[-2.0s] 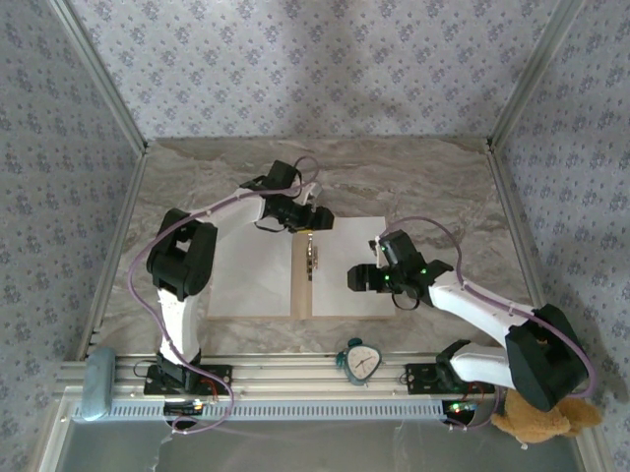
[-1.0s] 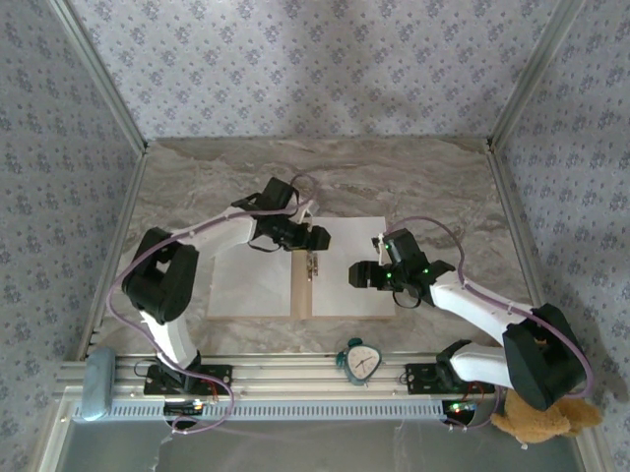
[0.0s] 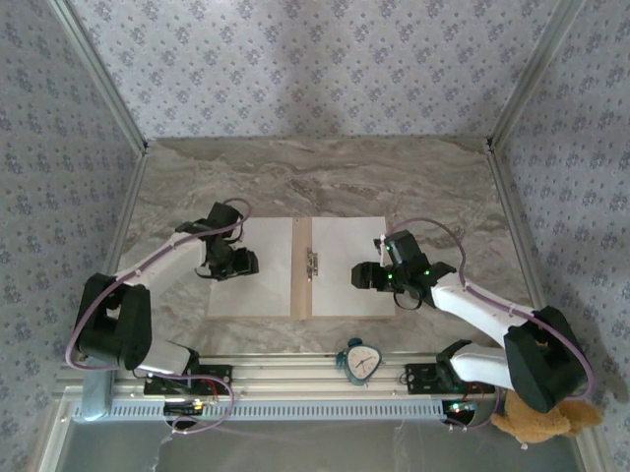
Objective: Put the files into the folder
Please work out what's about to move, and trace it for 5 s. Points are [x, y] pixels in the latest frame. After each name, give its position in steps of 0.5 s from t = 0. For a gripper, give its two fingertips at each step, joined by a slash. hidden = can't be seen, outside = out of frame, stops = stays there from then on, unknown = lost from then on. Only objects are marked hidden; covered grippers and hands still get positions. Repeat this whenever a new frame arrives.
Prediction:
tan folder with metal clip: [301, 268] [301, 268] [321, 263] [333, 259] stops
white paper sheets: [351, 267] [351, 267] [370, 261] [382, 257] stops
robot's left gripper: [237, 275]/[253, 271] [239, 284]/[253, 281] [261, 279]/[274, 278] [276, 276]/[291, 275] [269, 269]/[288, 269] [263, 277]/[281, 276] stops
robot's right gripper: [354, 277]/[373, 278] [359, 274]/[378, 276] [362, 260]/[381, 265] [357, 249]/[376, 254] [346, 246]/[365, 251] [338, 249]/[352, 252] [338, 254]/[347, 255] stops

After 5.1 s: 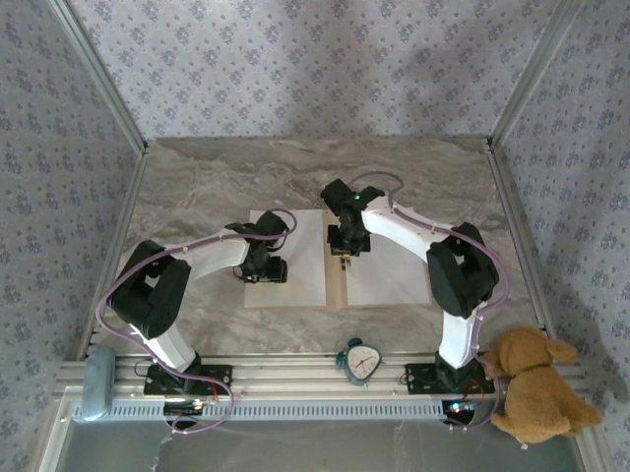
robot's right gripper: [339, 254]/[345, 254] [340, 254]/[345, 254] [342, 255]/[346, 255] [343, 257]/[347, 257] [343, 259]/[347, 258] [345, 263]/[347, 263] [346, 265]/[348, 264] stops

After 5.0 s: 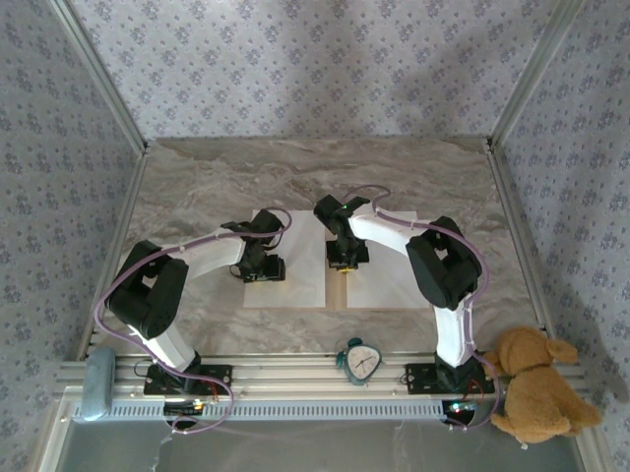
robot's left gripper: [260, 279]/[278, 278] [260, 279]/[278, 278] [260, 279]/[278, 278] [260, 279]/[278, 278] [260, 279]/[278, 278] [260, 279]/[278, 278] [256, 280]/[281, 276] [255, 257]/[288, 251] [238, 276]/[269, 265] [233, 300]/[264, 287] [239, 307]/[265, 296]
robot's right gripper: [346, 269]/[348, 269] [346, 270]/[347, 270] [345, 270]/[346, 270] [346, 269]/[347, 269] [351, 270]/[352, 270] [345, 252]/[349, 252] [352, 236]/[366, 237] [384, 254]/[406, 258] [397, 265]/[417, 275] [395, 265]/[414, 276] [392, 270]/[411, 281]

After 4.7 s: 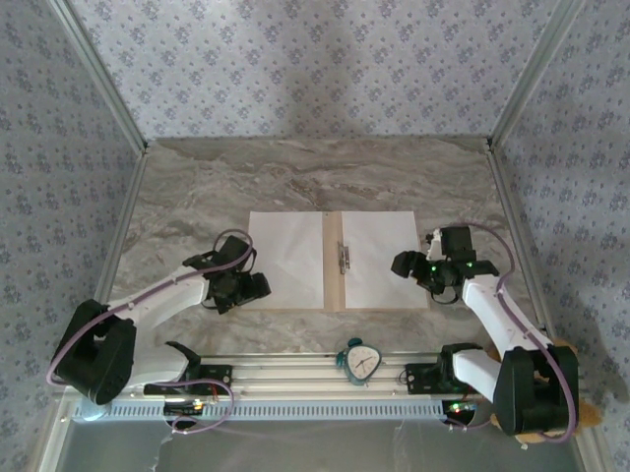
tan folder with metal clip: [334, 262] [334, 262] [334, 262] [340, 258] [349, 253] [359, 249] [343, 238] [318, 235] [300, 236] [312, 239] [312, 239]
white paper sheets: [382, 261] [382, 261] [382, 261] [389, 257] [399, 253] [407, 249] [390, 242] [354, 244] [322, 247] stops
robot's left gripper: [236, 304]/[263, 293] [239, 310]/[265, 299] [240, 313]/[262, 302] [248, 303]/[264, 294] [261, 291]/[270, 284] [273, 284]/[275, 282] [266, 261]/[267, 261] [236, 244]/[237, 244] [230, 238]/[231, 238] [281, 249]/[282, 249] [318, 260]/[318, 260]

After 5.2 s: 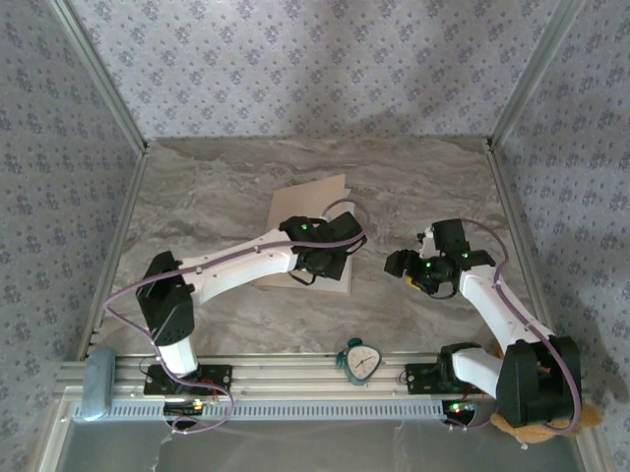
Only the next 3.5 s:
robot's left gripper: [325, 265]/[326, 265] [342, 268]/[344, 268] [351, 254]/[366, 258] [300, 208]/[338, 215] [170, 232]/[208, 223] [165, 249]/[199, 240] [173, 232]/[207, 227] [175, 230]/[208, 225]
robot's right gripper: [386, 269]/[406, 280] [387, 271]/[407, 282] [389, 270]/[410, 282] [398, 249]/[426, 262] [428, 227]/[462, 240] [435, 231]/[469, 239] [422, 226]/[456, 228] [421, 225]/[455, 228]

